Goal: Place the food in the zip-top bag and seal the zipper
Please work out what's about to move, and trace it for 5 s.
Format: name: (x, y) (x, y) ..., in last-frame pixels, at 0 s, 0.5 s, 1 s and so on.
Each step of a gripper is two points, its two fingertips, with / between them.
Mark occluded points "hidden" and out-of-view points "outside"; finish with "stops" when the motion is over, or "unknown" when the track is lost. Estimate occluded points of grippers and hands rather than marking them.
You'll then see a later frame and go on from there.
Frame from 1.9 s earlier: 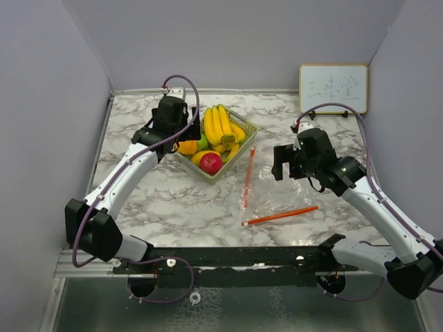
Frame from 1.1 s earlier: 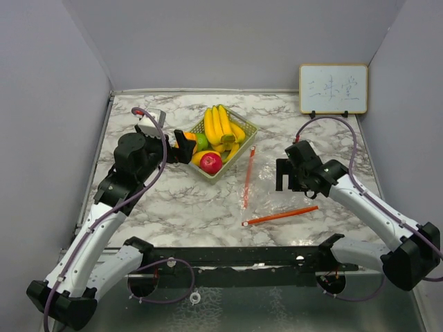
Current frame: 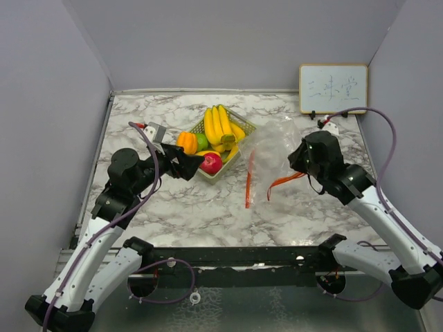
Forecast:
clear zip-top bag with orange zipper: (273, 154) (278, 116) (247, 109) (231, 105) (233, 104) (250, 139) (261, 167) (258, 176) stops
robot's left gripper: (185, 148)/(204, 156) (198, 155)/(212, 165) (227, 154)/(238, 167) (238, 150)/(254, 163) (232, 138)/(248, 147) (234, 143)/(234, 143) (234, 172)/(239, 177) (230, 189)/(236, 192) (234, 188)/(241, 191) (235, 187)/(241, 189) (239, 187)/(245, 189)
robot's right gripper: (290, 156)/(291, 156) (296, 134)/(297, 136) (267, 130)/(267, 131) (255, 130)/(255, 131) (251, 134)/(251, 135) (257, 143)/(257, 144) (264, 182)/(264, 183) (259, 186)/(260, 187) stops

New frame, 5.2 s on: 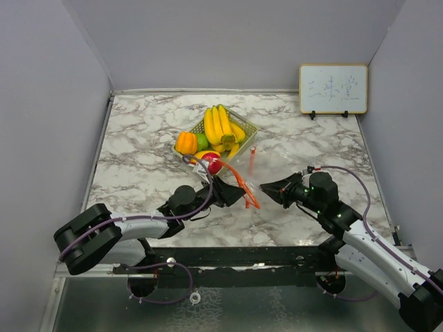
clear zip-top bag with orange zipper: (258, 177) (259, 179) (256, 182) (249, 183) (246, 178) (243, 178) (235, 177) (211, 173) (181, 166) (179, 172) (172, 166)
robot's left gripper: (241, 188)/(246, 189) (253, 179)/(253, 179) (237, 180)/(237, 180) (236, 188)/(236, 188) (237, 178)/(237, 178) (236, 179)/(236, 179) (229, 176)/(229, 176) (186, 157)/(186, 157) (155, 162)/(156, 162) (155, 173)/(155, 173) (154, 173)/(154, 173)
robot's right gripper: (260, 186)/(260, 187) (261, 189)/(261, 190) (269, 151)/(278, 157) (242, 160)/(256, 159) (233, 160)/(246, 157) (223, 157)/(236, 154) (234, 160)/(237, 160) (231, 163)/(232, 162) (200, 168)/(201, 167) (196, 170)/(207, 165) (197, 152)/(218, 140)

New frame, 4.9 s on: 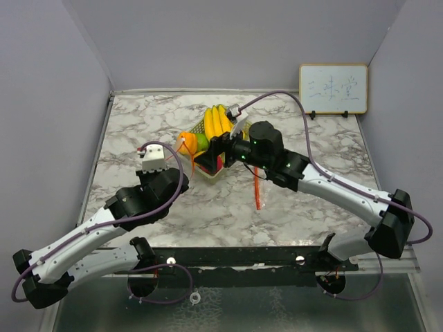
clear zip-top bag with orange zipper: (174, 167) (168, 163) (173, 166) (173, 166) (174, 166) (175, 168) (177, 170) (180, 171) (182, 173) (178, 176) (175, 177)
red apple: (211, 163) (211, 163) (212, 163) (214, 161) (206, 155) (189, 167) hidden hidden hidden hidden (168, 188)
robot's left gripper: (157, 173)/(157, 173) (155, 171)/(155, 171) (160, 172)/(161, 172) (161, 172)/(161, 172) (164, 171)/(164, 171) (166, 171)/(166, 171) (173, 171)/(173, 171) (177, 170)/(177, 169) (176, 171)/(176, 171) (173, 172)/(173, 172) (153, 176)/(154, 176)
robot's right gripper: (195, 158)/(214, 145) (201, 157)/(225, 148) (200, 164)/(223, 156) (207, 163)/(227, 157) (195, 164)/(207, 152) (183, 170)/(189, 162) (181, 169)/(193, 164) (177, 158)/(197, 152) (196, 157)/(218, 149) (191, 169)/(213, 160) (200, 167)/(223, 156)

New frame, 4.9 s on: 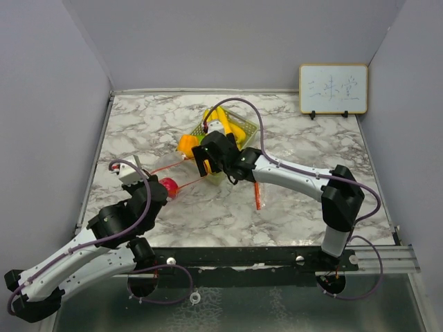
clear zip-top bag with orange zipper: (174, 178) (177, 170) (174, 169) (174, 165) (175, 165) stops
bunch of yellow bananas: (218, 127) (218, 127) (218, 127) (218, 128) (218, 129) (218, 129) (225, 118) (227, 122) (216, 167) (207, 169) (207, 177)
green lime: (201, 145) (201, 145) (201, 145) (201, 145) (201, 145) (201, 145) (205, 141) stops
robot's left gripper: (155, 176)/(155, 176) (161, 174)/(161, 174) (158, 173)/(159, 173) (166, 170)/(166, 170) (166, 169)/(166, 169) (164, 169)/(165, 169) (163, 170)/(163, 170) (166, 168)/(166, 168) (173, 168)/(173, 168) stops
robot's right gripper: (202, 164)/(226, 155) (188, 167)/(207, 150) (216, 144)/(241, 137) (221, 142)/(245, 140) (218, 139)/(239, 139) (221, 139)/(233, 139) (228, 129)/(241, 129) (243, 133)/(254, 131) (238, 173)/(242, 172) (231, 173)/(231, 177) (229, 177)/(228, 187)

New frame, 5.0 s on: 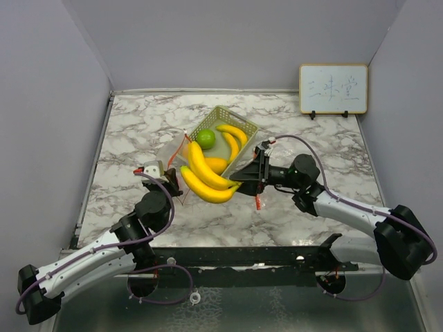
clear zip-top bag with orange zipper: (177, 166) (180, 171) (181, 172) (186, 168) (186, 162) (180, 151) (174, 139) (174, 144) (182, 158) (185, 160) (187, 160)
bunch of yellow bananas: (207, 176) (207, 188) (205, 182) (205, 168) (200, 158) (197, 147) (185, 130) (178, 135) (188, 152) (192, 153) (194, 156)
robot's left gripper: (173, 168)/(173, 168) (174, 167)/(174, 167) (178, 167)/(179, 167) (188, 163)/(188, 163) (187, 162)/(187, 162) (188, 161)/(188, 161) (182, 148)/(182, 148) (181, 151)/(182, 151) (189, 178)/(189, 178) (194, 175)/(194, 175) (194, 177)/(194, 177)
robot's right gripper: (230, 177)/(228, 186) (226, 185)/(227, 196) (222, 179)/(226, 190) (217, 166)/(224, 175) (208, 163)/(219, 169) (202, 154)/(215, 157) (187, 128)/(202, 129) (178, 129)/(194, 127) (186, 165)/(201, 161) (192, 161)/(207, 159) (195, 165)/(209, 164)

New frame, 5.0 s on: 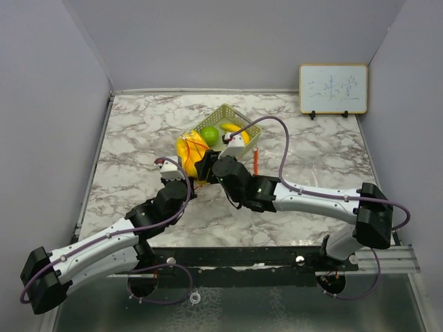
clear zip-top bag with orange zipper: (187, 160) (183, 163) (179, 164) (161, 163) (163, 166) (179, 171) (193, 174) (194, 173) (193, 171) (187, 171) (179, 192)
red apple: hidden (176, 176) hidden hidden (173, 188) (180, 194) (185, 199) (191, 201) (191, 201) (168, 194) hidden
bunch of yellow bananas: (194, 156) (189, 156) (182, 155) (165, 154) (165, 158) (183, 166) (197, 173) (197, 172) (195, 171) (184, 167) (179, 189)
robot's left gripper: (194, 177)/(194, 177) (195, 178)/(195, 178) (186, 177)/(191, 176) (176, 174)/(176, 174) (179, 168)/(179, 168) (182, 170)/(182, 170) (183, 169)/(184, 169) (188, 166)/(188, 166) (171, 158)/(171, 157) (180, 169)/(180, 169) (156, 175)/(156, 175)
robot's right gripper: (195, 165)/(209, 164) (190, 160)/(205, 159) (183, 156)/(198, 155) (172, 154)/(186, 153) (165, 159)/(179, 157) (171, 167)/(190, 161) (196, 175)/(216, 166) (217, 171)/(233, 168) (206, 157)/(207, 156) (202, 175)/(216, 167) (212, 137)/(237, 131)

